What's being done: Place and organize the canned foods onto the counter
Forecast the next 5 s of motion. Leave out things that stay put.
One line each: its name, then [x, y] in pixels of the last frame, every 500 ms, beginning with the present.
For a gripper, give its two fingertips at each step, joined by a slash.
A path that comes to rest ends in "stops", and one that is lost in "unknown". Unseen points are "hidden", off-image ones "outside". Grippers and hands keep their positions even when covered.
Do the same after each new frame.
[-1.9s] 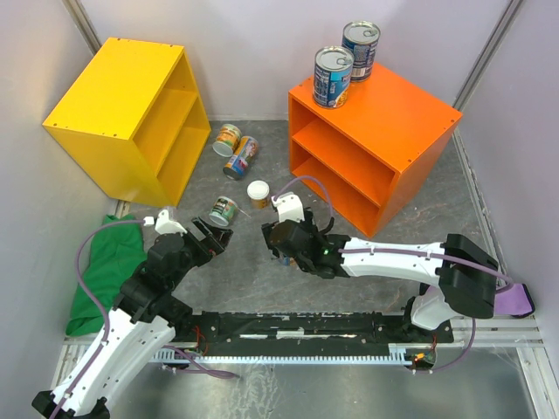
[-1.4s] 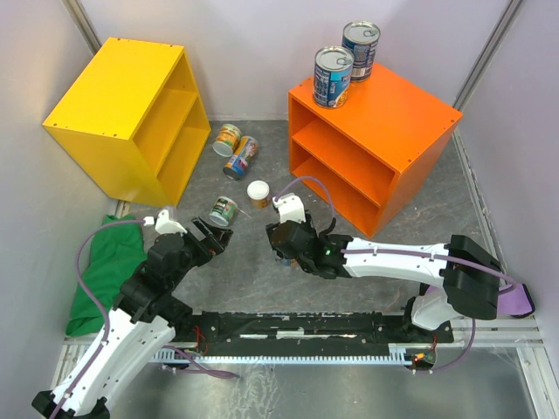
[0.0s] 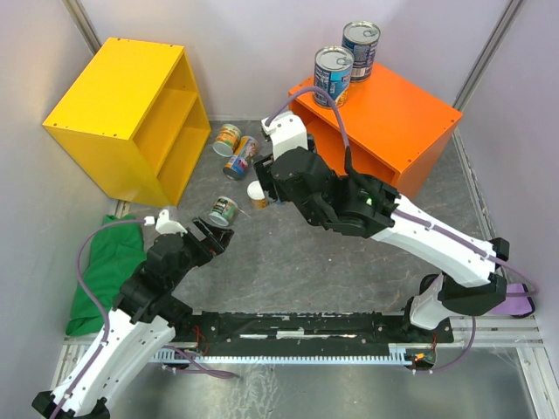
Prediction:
tall blue and yellow can with white lid: [277, 185] [299, 163] [337, 139] [381, 117] [390, 103] [393, 93] [394, 84] [392, 74] stops
robot's left gripper: [211, 243]/[230, 231] [211, 243]/[231, 231] [213, 243]/[233, 231] [215, 242]/[235, 230] [216, 241]/[236, 229] [217, 240]/[237, 228] [220, 238]/[241, 226] [222, 234]/[242, 222] stops
robot's right gripper: [266, 175]/[294, 162] [286, 147]/[317, 135] [321, 117]/[356, 108] [371, 83]/[411, 82] [380, 67]/[415, 67] [389, 64]/[421, 68] [388, 56]/[418, 60] [386, 48]/[415, 51] [384, 46]/[414, 49] [380, 47]/[414, 49] [378, 51]/[413, 54]

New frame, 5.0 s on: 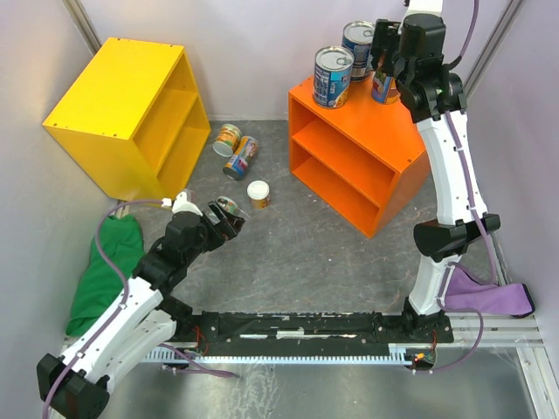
tall orange can with white lid: [241, 157] [241, 157] [241, 157] [241, 157] [241, 157] [241, 157] [241, 157] [241, 157] [243, 158] [247, 161] [246, 168]
robot's left gripper: [220, 232]/[241, 219] [215, 220]/[237, 207] [207, 202]/[230, 188] [210, 184]/[231, 168] [213, 172]/[236, 160] [216, 164]/[239, 157] [221, 158]/[244, 152] [227, 161]/[249, 156] [236, 166]/[253, 162] [239, 168]/[256, 165] [238, 177]/[256, 174]
robot's right gripper: [378, 52]/[413, 54] [390, 50]/[428, 54] [393, 56]/[432, 61] [371, 98]/[410, 98] [354, 133]/[390, 128] [344, 144]/[378, 138] [339, 142]/[373, 136] [333, 145]/[367, 138] [333, 148]/[366, 141] [335, 150]/[368, 143] [337, 153]/[370, 147]

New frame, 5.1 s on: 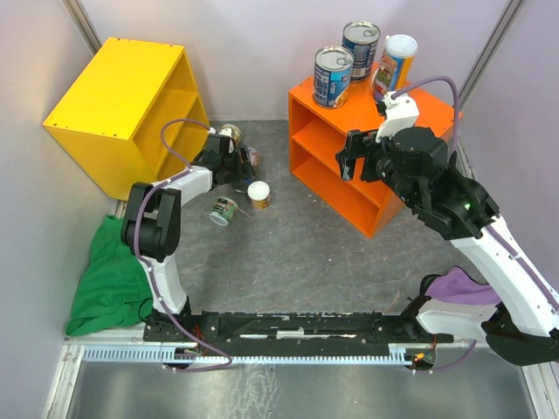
tall orange can with white lid: [245, 169] [245, 172] [241, 181] [242, 195] [247, 210] [257, 223] [268, 235] stops
small orange can with white lid: [259, 194] [259, 194] [259, 195] [269, 203] [279, 210] [283, 212] [286, 212] hidden hidden hidden [287, 212]
robot's left gripper: [237, 177]/[255, 173] [234, 175]/[252, 170] [229, 179]/[247, 174] [227, 185]/[245, 180] [239, 202]/[258, 200] [253, 233]/[254, 233] [251, 238]/[251, 238] [233, 237]/[242, 232] [222, 244]/[236, 237] stops
robot's right gripper: [337, 155]/[370, 148] [337, 157]/[370, 151] [334, 160]/[366, 153] [329, 167]/[360, 159] [317, 176]/[347, 166] [304, 193]/[333, 181] [279, 218]/[306, 204] [255, 239]/[280, 225] [242, 237]/[267, 225] [250, 227]/[275, 218] [251, 221]/[275, 214]

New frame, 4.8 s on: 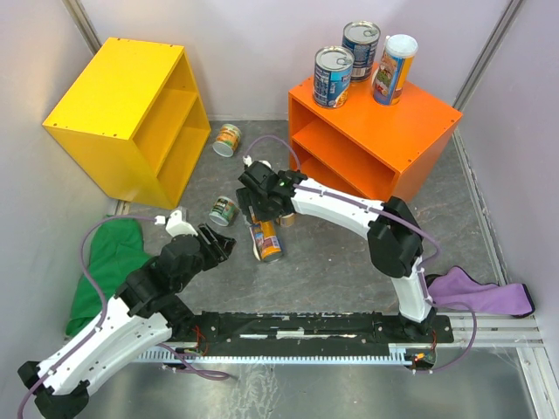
tall orange can with white lid: [265, 237] [265, 237] [265, 237] [264, 237] [261, 237] [257, 243] [263, 259] [261, 271] [261, 287] [266, 289] [266, 289]
robot's right gripper: [250, 223]/[275, 216] [252, 227]/[275, 220] [251, 229]/[274, 223] [252, 231]/[271, 226] [247, 228]/[265, 222] [244, 241]/[262, 230] [249, 255]/[266, 239] [249, 269]/[267, 253] [250, 287]/[270, 272] [251, 287]/[280, 270] [243, 297]/[273, 276]

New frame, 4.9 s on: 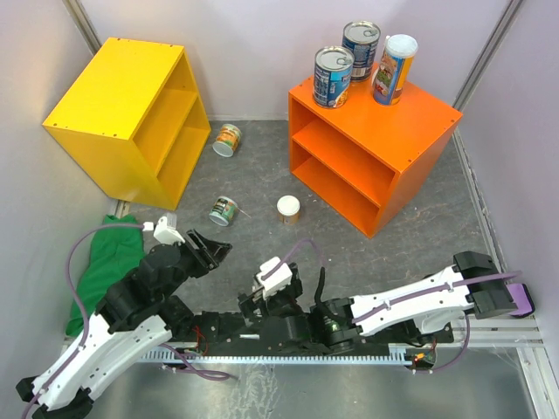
tall orange can with white lid: [266, 289] [266, 289] [266, 289] [266, 289] [266, 289] [266, 289] [266, 289] [266, 285] [263, 273] [261, 252] [269, 215]
robot's left gripper: [217, 251]/[230, 245] [217, 255]/[229, 250] [220, 254]/[232, 248] [221, 252]/[234, 246] [223, 247]/[236, 242] [221, 244]/[235, 238] [221, 243]/[235, 237] [219, 242]/[234, 236] [216, 241]/[233, 235] stops
robot's right gripper: [241, 292]/[271, 273] [266, 312]/[292, 286] [269, 312]/[291, 286] [268, 304]/[288, 278] [265, 300]/[283, 274] [262, 299]/[278, 273] [262, 298]/[274, 276] [264, 293]/[277, 272] [258, 278]/[273, 257] [253, 256]/[272, 234] [256, 213]/[279, 193]

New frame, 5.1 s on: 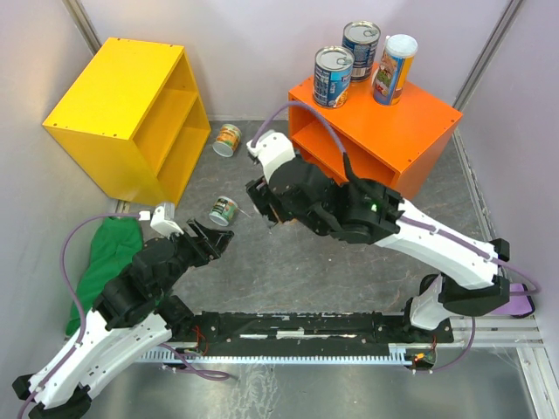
tall orange can with white lid: [273, 203] [305, 158] [337, 123] [364, 107] [376, 98] [368, 94] [367, 92] [366, 89] stops
robot's left gripper: [215, 238]/[232, 231] [217, 238]/[233, 232] [217, 238]/[232, 232] [219, 237]/[235, 231] [220, 236]/[236, 230] [218, 235]/[235, 229] [218, 235]/[235, 229] [218, 234]/[235, 228] [218, 234]/[236, 227] [219, 230]/[237, 223] [220, 220]/[240, 212]
robot's right gripper: [261, 201]/[286, 182] [292, 153]/[321, 139] [324, 113]/[357, 104] [352, 98]/[386, 92] [367, 89]/[399, 87] [359, 79]/[389, 79] [358, 78]/[388, 78] [357, 73]/[386, 73] [350, 86]/[382, 86] [358, 87]/[397, 87] [363, 98]/[403, 97]

